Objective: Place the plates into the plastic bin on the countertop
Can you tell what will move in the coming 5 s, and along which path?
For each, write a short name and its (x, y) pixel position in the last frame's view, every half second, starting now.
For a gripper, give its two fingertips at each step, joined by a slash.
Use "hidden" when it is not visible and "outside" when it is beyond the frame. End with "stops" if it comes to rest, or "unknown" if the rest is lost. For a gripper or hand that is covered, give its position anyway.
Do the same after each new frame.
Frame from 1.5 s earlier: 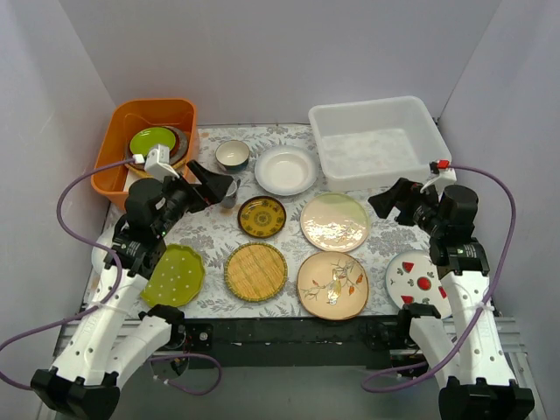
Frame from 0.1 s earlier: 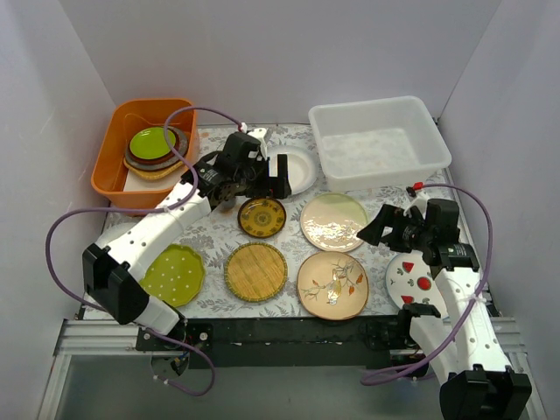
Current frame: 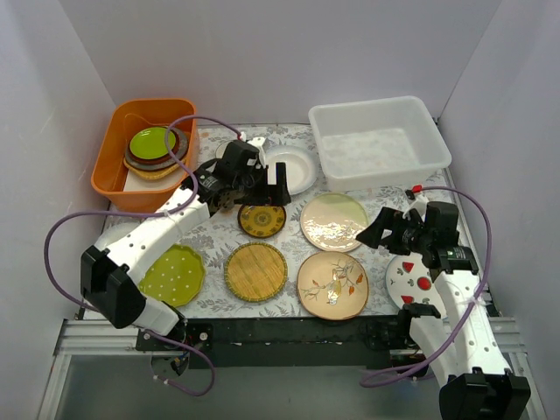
robot's left gripper: (260, 199)/(290, 200) (262, 233)/(289, 231) (287, 258)/(316, 259) (286, 252)/(316, 252) (277, 262)/(303, 258) (283, 273)/(307, 269) (289, 276)/(313, 272) (293, 275)/(317, 271) (295, 276)/(319, 272) (297, 280)/(321, 276) (296, 282)/(321, 278)
robot's right gripper: (357, 236)/(378, 241) (353, 257)/(371, 260) (351, 260)/(368, 263) (352, 260)/(369, 263) (355, 267)/(371, 272) (360, 273)/(374, 278) (359, 273)/(373, 279) (358, 268)/(370, 273) (353, 274)/(365, 279) (351, 276)/(358, 279) (353, 277)/(353, 277)

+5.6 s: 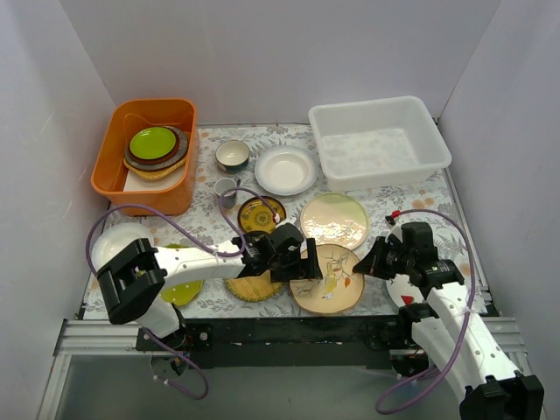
tan bird-pattern plate: (327, 279) (327, 266) (326, 254) (325, 245) (325, 249) (323, 253) (316, 253) (312, 252) (315, 255) (314, 253) (315, 241)
robot's left gripper: (295, 280)/(323, 277) (294, 267)/(322, 264) (288, 263)/(317, 259) (299, 257)/(306, 256) (300, 257)/(304, 256) (299, 260)/(303, 259) (291, 262)/(295, 261) (289, 260)/(293, 259) (293, 263)/(297, 262) (291, 263)/(295, 262) (284, 256)/(311, 252)
robot's right gripper: (354, 268)/(354, 268) (356, 253)/(356, 253) (355, 240)/(355, 240) (352, 235)/(352, 235) (345, 237)/(352, 239) (339, 243)/(349, 246) (338, 246)/(348, 248) (332, 257)/(339, 259) (332, 257)/(334, 257) (333, 256)/(333, 256) (337, 241)/(337, 241)

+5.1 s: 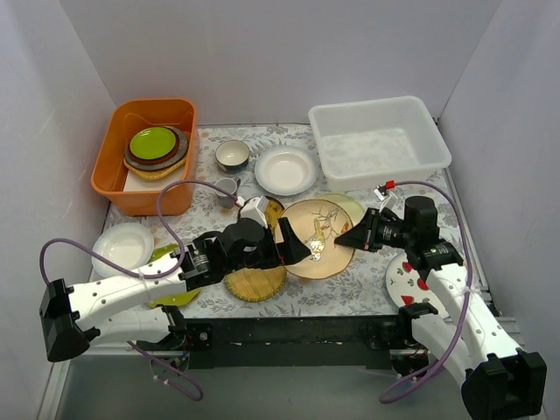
tan bird-pattern plate: (315, 239) (324, 205) (340, 173) (355, 141) (361, 134) (363, 138) (361, 144) (358, 145) (356, 148) stops
robot's left gripper: (283, 255)/(310, 251) (271, 254)/(304, 253) (268, 264)/(301, 265) (275, 271)/(307, 273) (274, 277)/(305, 280) (272, 282)/(302, 284) (273, 283)/(303, 285) (274, 284)/(304, 285) (274, 284)/(304, 285) (275, 281)/(306, 283) (275, 279)/(306, 280)
robot's right gripper: (337, 239)/(337, 239) (347, 205)/(347, 205) (367, 175)/(367, 175) (378, 144)/(378, 144) (380, 143)/(380, 143) (381, 146)/(381, 146) (378, 153)/(378, 153) (375, 154)/(376, 154) (369, 149)/(376, 155) (372, 147)/(384, 156) (381, 127)/(397, 137)

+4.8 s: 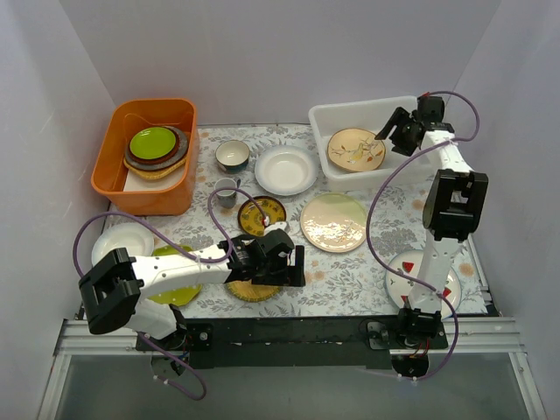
robot's left gripper: (274, 281)/(304, 283) (276, 277)/(307, 278) (284, 277)/(314, 276) (307, 280)/(334, 277) (341, 275)/(366, 273) (357, 277)/(382, 276) (379, 281)/(399, 280) (388, 282)/(401, 282) (393, 284)/(395, 283) (390, 283)/(393, 283) (378, 281)/(380, 280)
robot's right gripper: (377, 138)/(392, 149) (384, 126)/(401, 137) (385, 128)/(402, 137) (382, 149)/(398, 157) (381, 157)/(398, 164) (381, 164)/(397, 171) (382, 168)/(398, 175) (382, 171)/(399, 177) (381, 172)/(398, 179) (380, 179)/(396, 185) (381, 179)/(397, 185)

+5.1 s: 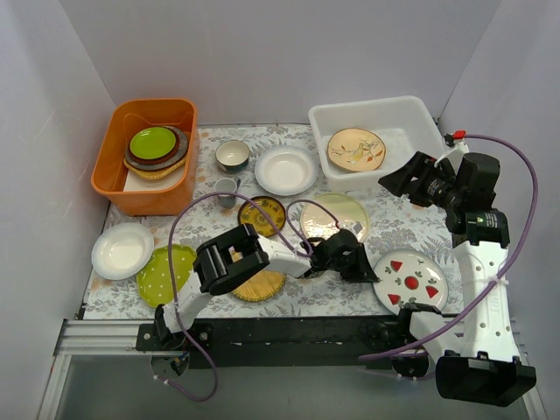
white watermelon-pattern plate: (410, 283) (394, 271) (378, 262) (369, 270) (364, 287) (362, 293) (362, 294) (359, 293) (342, 286) (324, 279) (316, 270)
robot's left gripper: (374, 279)/(377, 278) (363, 263)/(366, 263) (347, 252)/(350, 251) (336, 263)/(338, 263) (329, 287)/(332, 287) (327, 294)/(329, 293) (326, 296)/(331, 295) (326, 296)/(327, 296) (310, 287)/(312, 287) (292, 283)/(294, 283) (281, 277)/(283, 276)
robot's right gripper: (381, 179)/(397, 185) (380, 182)/(396, 189) (379, 186)/(396, 192) (372, 211)/(386, 218) (367, 252)/(367, 252) (363, 271)/(363, 271) (355, 283)/(355, 283) (353, 269)/(353, 269) (345, 259)/(361, 262) (344, 259)/(363, 263) (334, 263)/(351, 265)

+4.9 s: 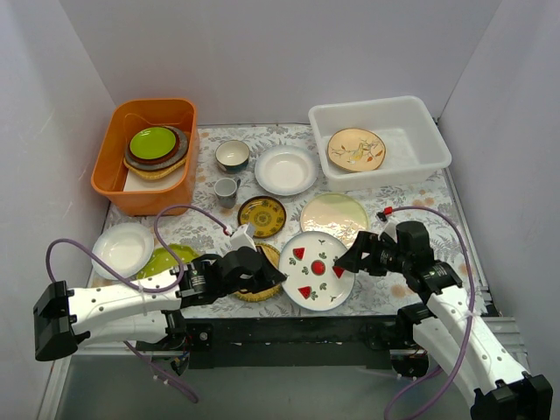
white watermelon-pattern plate: (317, 270) (315, 266) (310, 263) (311, 256) (316, 243) (320, 228) (328, 203) (339, 166) (356, 142) (362, 138) (364, 139)
robot's left gripper: (283, 277)/(285, 276) (281, 272)/(283, 271) (272, 271)/(274, 270) (271, 272)/(275, 271) (273, 266)/(302, 258) (263, 255)/(296, 255) (246, 233)/(277, 234) (243, 232)/(273, 232) (243, 247)/(272, 246) (248, 248)/(276, 246) (248, 256)/(275, 253)
robot's right gripper: (336, 262)/(354, 265) (329, 266)/(339, 267) (329, 265)/(330, 265) (329, 264)/(329, 264) (333, 251)/(334, 251) (340, 230)/(341, 231) (348, 209)/(349, 209) (360, 172)/(361, 173) (375, 150)/(376, 151) (381, 148)/(382, 149) (381, 145)/(381, 146)

